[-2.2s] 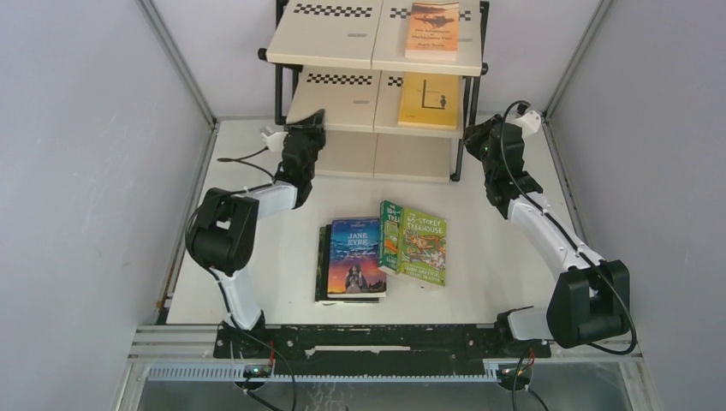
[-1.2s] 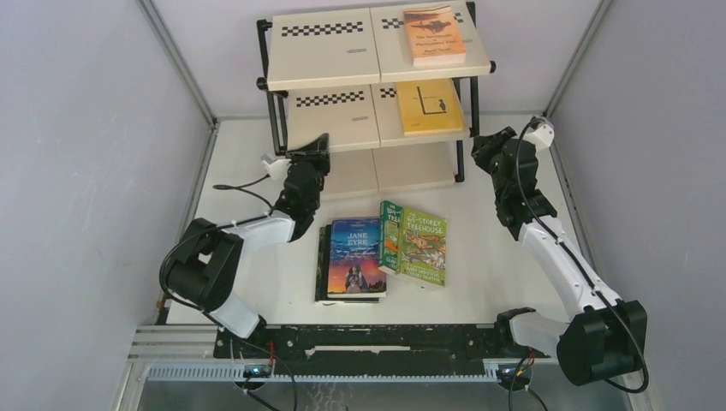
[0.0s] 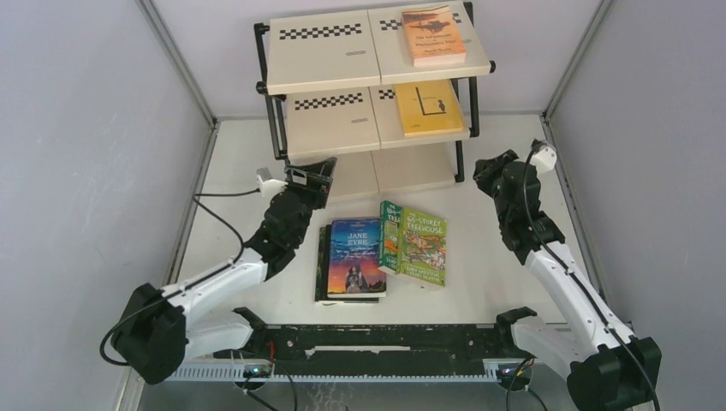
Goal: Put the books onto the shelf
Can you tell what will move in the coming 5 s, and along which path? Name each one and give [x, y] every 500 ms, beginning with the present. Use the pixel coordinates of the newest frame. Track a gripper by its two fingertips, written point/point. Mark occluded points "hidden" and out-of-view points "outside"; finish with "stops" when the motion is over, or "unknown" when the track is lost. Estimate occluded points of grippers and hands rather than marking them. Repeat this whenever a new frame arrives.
light green Treehouse book: [422, 246] [422, 246] [422, 246] [418, 249] [413, 252] [410, 257] [407, 263] [406, 268] [407, 271] [405, 269] [403, 251]
robot's left gripper: [330, 177]/[334, 159] [353, 204]/[369, 190] [378, 214]/[400, 208] [373, 219]/[397, 217] [372, 223]/[397, 222] [375, 232]/[398, 231] [376, 232]/[398, 231] [379, 235]/[394, 235] [390, 239]/[390, 239] [386, 236]/[389, 236] [379, 222]/[382, 221]
robot's right gripper: [479, 162]/[484, 166] [472, 204]/[476, 208] [460, 236]/[462, 239] [445, 240]/[447, 244] [430, 243]/[432, 246] [424, 246]/[425, 249] [421, 250]/[422, 253] [420, 251]/[421, 254] [419, 254]/[420, 256] [419, 244]/[425, 253] [429, 233]/[438, 247]

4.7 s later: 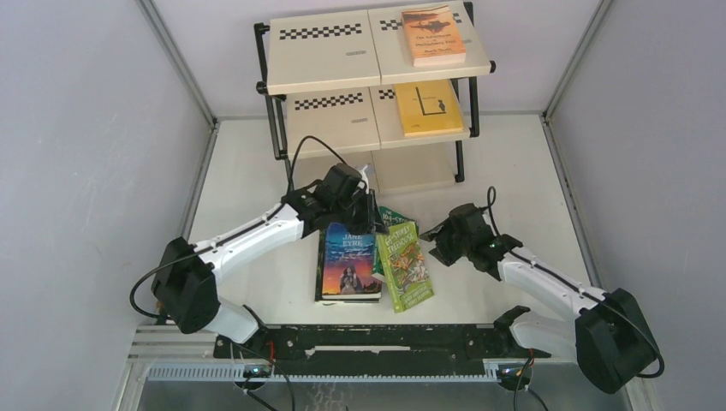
light green Treehouse book: [404, 266] [402, 239] [397, 227] [396, 225] [396, 224] [397, 226] [397, 226] [398, 222] [400, 216] [405, 197] [412, 182]
robot's left gripper: [383, 232]/[386, 231] [374, 211]/[377, 209] [363, 209]/[365, 206] [362, 209]/[364, 206] [362, 209]/[364, 206] [363, 213]/[365, 210] [362, 213]/[365, 210] [361, 213]/[365, 209] [361, 221]/[368, 214] [358, 217]/[370, 205] [342, 205]/[353, 191]
robot's right gripper: [422, 237]/[431, 250] [433, 232]/[443, 248] [432, 247]/[441, 264] [427, 247]/[432, 266] [423, 243]/[423, 262] [420, 238]/[419, 255] [420, 243]/[420, 247] [424, 237]/[424, 241] [426, 225]/[427, 229] [430, 206]/[431, 209] [437, 193]/[438, 196]

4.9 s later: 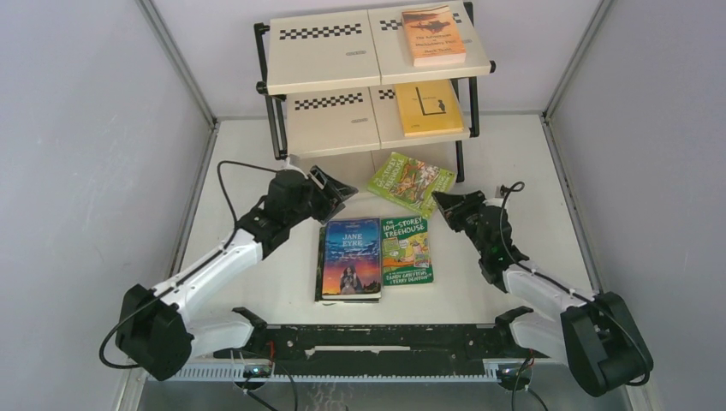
light green Treehouse book: [412, 183] [416, 173] [419, 160] [418, 159] [417, 157] stops
robot's left gripper: [344, 203]/[355, 190] [334, 212]/[345, 199] [329, 215]/[341, 204] [328, 216]/[341, 205] [326, 219]/[340, 207] [324, 221]/[339, 207] [323, 216]/[336, 202] [324, 218]/[336, 204] [327, 217]/[340, 203] stops
robot's right gripper: [436, 194]/[437, 197] [435, 183]/[437, 186] [433, 169]/[434, 172] [428, 173]/[429, 177] [427, 175]/[426, 182] [427, 172]/[426, 190] [432, 190]/[435, 200] [426, 195]/[426, 195] [414, 190]/[414, 190] [409, 186]/[409, 186] [406, 183]/[406, 183]

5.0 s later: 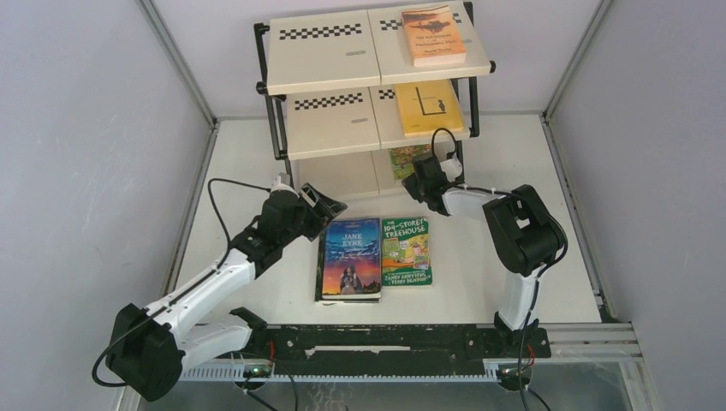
dark green 104-Storey Treehouse book: [406, 251] [406, 251] [406, 251] [406, 251] [405, 252] [401, 253] [398, 252] [412, 243] [416, 238] [407, 238] [397, 237]
robot's left gripper: [331, 220]/[344, 205] [332, 222]/[346, 208] [342, 230]/[358, 219] [347, 254]/[365, 245] [349, 261]/[367, 253] [353, 259]/[371, 250] [356, 257]/[374, 249] [357, 256]/[376, 247] [361, 255]/[380, 244] [371, 253]/[387, 239] [382, 245]/[392, 231]
robot's right gripper: [406, 183]/[406, 183] [408, 180]/[414, 186] [427, 212]/[440, 219] [420, 245]/[435, 249] [412, 251]/[427, 255] [410, 253]/[422, 257] [391, 251]/[401, 254] [405, 256]/[408, 257] [419, 243]/[422, 244] [411, 242]/[413, 244] [396, 242]/[398, 244]

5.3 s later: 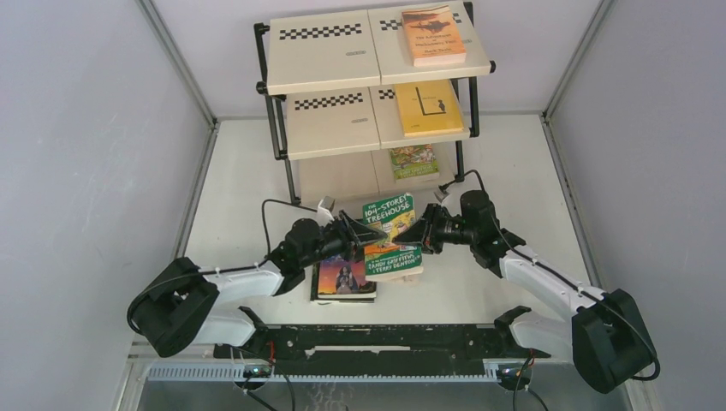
dark green 104-Storey Treehouse book: [392, 237] [391, 238] [376, 226] [374, 213] [380, 211] [385, 209] [391, 209] [396, 210] [398, 213] [401, 209] [405, 196]
robot's left gripper: [383, 244]/[386, 235] [381, 239]/[382, 235] [365, 231]/[367, 227] [366, 214]/[367, 209] [369, 211]/[371, 206] [376, 215]/[378, 210] [384, 211]/[385, 206] [388, 212]/[390, 208] [390, 215]/[391, 211] [383, 221]/[386, 211] [372, 217]/[376, 207]
robot's right gripper: [394, 241]/[395, 243] [398, 237]/[404, 244] [416, 234]/[427, 244] [413, 232]/[421, 247] [409, 228]/[414, 247] [409, 228]/[412, 248] [409, 230]/[411, 251] [409, 226]/[409, 242] [411, 228]/[411, 234] [413, 224]/[413, 229] [414, 207]/[415, 212]

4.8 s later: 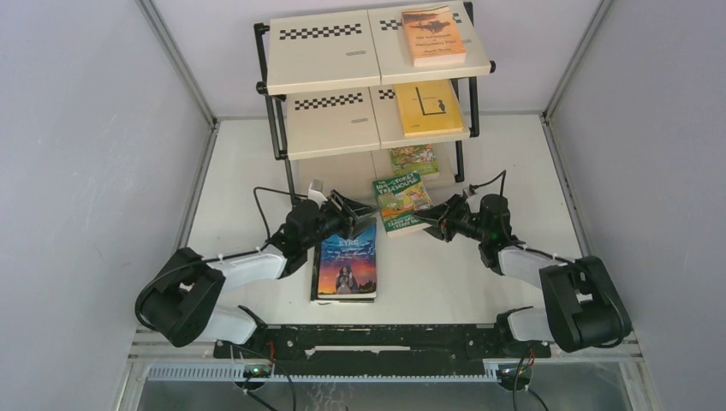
dark green 104-Storey Treehouse book: [404, 203] [406, 182] [408, 165] [412, 155] stops
robot's left gripper: [375, 218]/[378, 208] [365, 218]/[370, 209] [359, 222]/[365, 214] [354, 223]/[360, 214] [355, 225]/[361, 216] [357, 220]/[363, 211] stops
robot's right gripper: [413, 213]/[414, 218] [415, 192]/[416, 197] [418, 178]/[419, 182] [421, 167]/[421, 171] [424, 163]/[425, 167] [423, 159]/[426, 168] [423, 162]/[427, 172] [425, 165]/[430, 176] [429, 171]/[436, 182] [439, 174]/[440, 175] [436, 177]/[436, 177]

